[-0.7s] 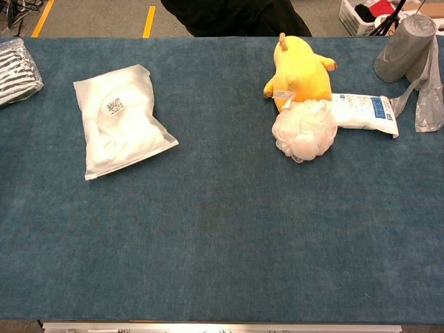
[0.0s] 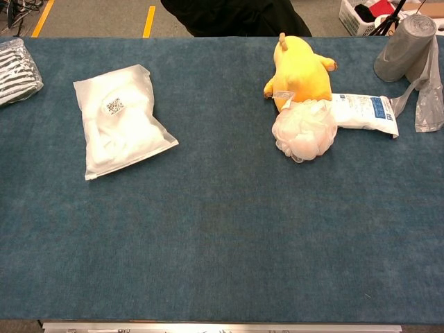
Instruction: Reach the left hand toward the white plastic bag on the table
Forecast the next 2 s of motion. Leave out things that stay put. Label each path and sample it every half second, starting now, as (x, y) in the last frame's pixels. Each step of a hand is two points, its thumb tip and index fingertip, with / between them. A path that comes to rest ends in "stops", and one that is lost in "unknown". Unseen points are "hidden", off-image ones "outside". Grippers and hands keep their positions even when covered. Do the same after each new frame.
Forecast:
five-fingered robot hand: outside outside (15, 109)/(0, 108) (57, 106)/(36, 109) (93, 122)/(71, 124)

